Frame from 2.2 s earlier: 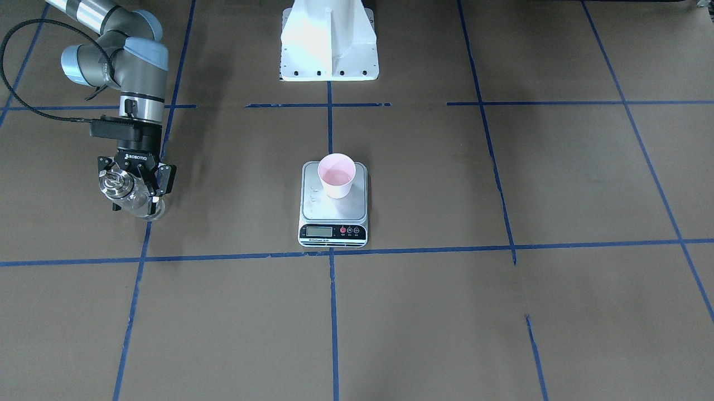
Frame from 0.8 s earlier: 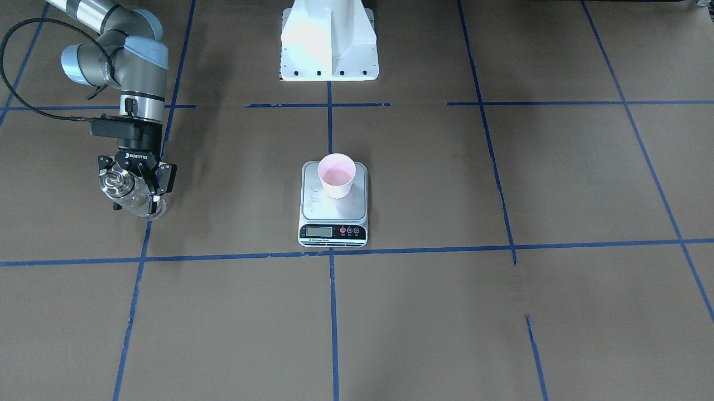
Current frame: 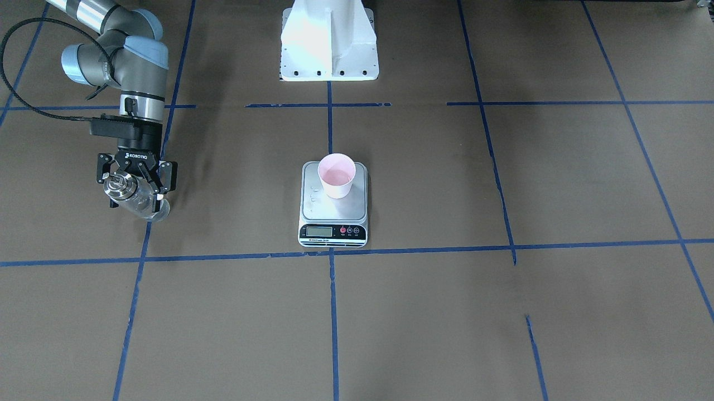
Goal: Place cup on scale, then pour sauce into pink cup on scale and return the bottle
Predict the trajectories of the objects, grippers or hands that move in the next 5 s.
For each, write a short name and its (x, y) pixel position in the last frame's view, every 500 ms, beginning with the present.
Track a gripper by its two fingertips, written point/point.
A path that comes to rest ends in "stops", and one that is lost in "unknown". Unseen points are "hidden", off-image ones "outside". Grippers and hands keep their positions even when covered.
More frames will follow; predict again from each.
robot's right gripper: (154, 211)/(116, 207) (158, 209)/(115, 204) (157, 202)/(114, 197) (158, 183)/(115, 180) (147, 153)/(103, 151) (116, 122)/(67, 121) (68, 123)/(11, 118) outside outside outside outside

